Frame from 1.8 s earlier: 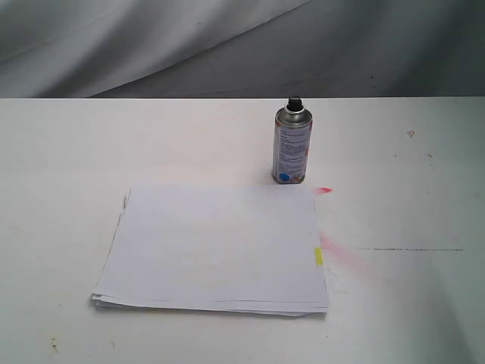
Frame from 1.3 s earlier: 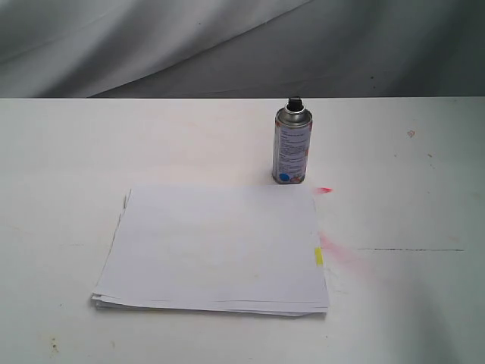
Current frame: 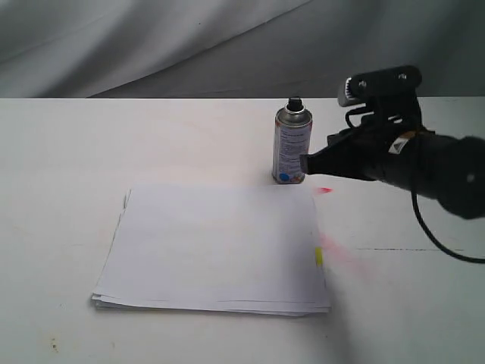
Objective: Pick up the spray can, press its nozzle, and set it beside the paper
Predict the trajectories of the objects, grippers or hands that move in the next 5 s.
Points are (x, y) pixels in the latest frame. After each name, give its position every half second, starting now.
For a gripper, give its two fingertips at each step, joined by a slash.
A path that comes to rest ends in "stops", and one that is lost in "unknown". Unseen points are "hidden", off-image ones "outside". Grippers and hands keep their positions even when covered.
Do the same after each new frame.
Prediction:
spray can: (292, 143) (292, 143) (292, 143) (292, 143) (292, 143) (292, 143) (293, 142) (313, 109) (346, 82) (328, 103) (288, 139)
robot's right gripper: (332, 141)/(332, 141) (312, 162)/(312, 162) (306, 163)/(310, 162) (279, 171)/(331, 155) (270, 167)/(320, 154) (260, 150)/(308, 139) (268, 145)/(300, 139) (285, 119)/(318, 110) (323, 83)/(363, 65) (323, 121)/(354, 84) (269, 168)/(282, 124)

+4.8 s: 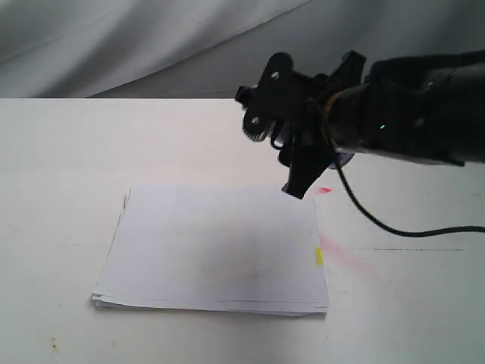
spray can: (297, 127) (274, 157) (274, 157) (274, 156) (274, 156) (274, 155) (274, 155) (274, 155) (273, 161) (273, 166) (273, 167)
robot's left gripper: outside outside outside outside outside outside outside outside (153, 121)/(153, 121) (169, 145)/(169, 145) (192, 157)/(192, 157)
robot's right gripper: (287, 147)/(307, 105) (267, 180)/(278, 138) (267, 178)/(277, 136) (267, 178)/(277, 136) (267, 176)/(276, 133) (267, 176)/(276, 133) (267, 176)/(276, 133) (267, 176)/(276, 133) (267, 176)/(276, 134) (268, 188)/(275, 146) (268, 188)/(275, 146)

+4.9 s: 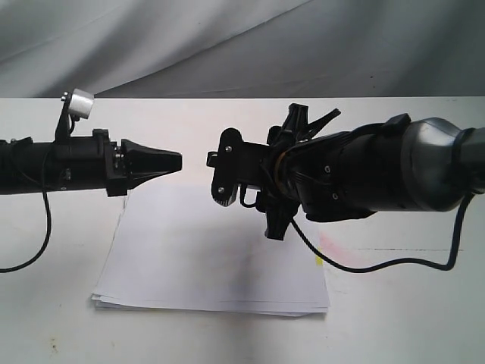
spray can: (273, 167) (273, 167) (273, 167) (277, 166) (289, 165) (288, 167) (279, 169) (270, 171) (270, 150) (290, 105) (330, 58)
robot's left gripper: (185, 162)/(185, 162) (204, 152)/(204, 152) (203, 153)/(203, 153) (220, 165)/(220, 165) (233, 161)/(233, 161) (234, 162)/(234, 162) (234, 163)/(234, 163) (182, 157)/(182, 157) stops
robot's right gripper: (268, 188)/(275, 146) (268, 188)/(275, 146) (268, 188)/(275, 146) (272, 187)/(280, 146) (282, 186)/(291, 145) (282, 188)/(291, 147) (282, 188)/(291, 147) (260, 193)/(267, 151) (265, 191)/(275, 150) (269, 111)/(304, 80) (303, 52)/(343, 40)

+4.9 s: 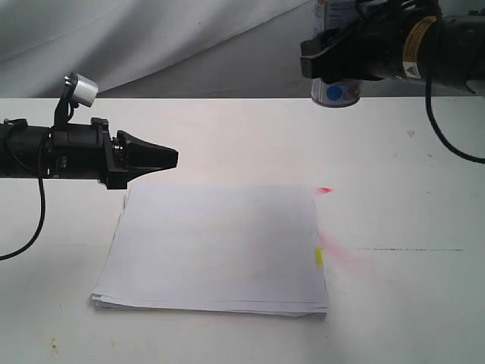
spray can: (336, 47) (313, 86) (314, 109) (314, 126) (316, 132) (315, 135) (315, 140) stops
robot's left gripper: (182, 158)/(182, 158) (182, 158)/(182, 158) (182, 158)/(182, 158) (182, 158)/(182, 158) (182, 158)/(182, 158) (182, 158)/(182, 158) (182, 158)/(182, 158) (182, 158)/(182, 158) (179, 133)/(179, 133) outside (45, 127)/(45, 127)
robot's right gripper: (305, 49)/(347, 36) (285, 98)/(317, 86) (289, 110)/(319, 98) (289, 132)/(318, 122) (292, 136)/(321, 126) (291, 142)/(320, 131) (291, 142)/(320, 131) (288, 148)/(325, 131) (296, 101)/(340, 82) outside outside

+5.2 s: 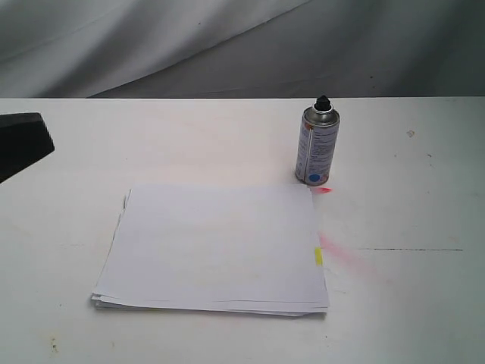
robot's left gripper: (57, 133)/(57, 133) (65, 146)/(65, 146) (66, 149)/(66, 149) (70, 167)/(70, 167) (70, 164)/(70, 164) (42, 113)/(42, 113) outside outside outside outside outside

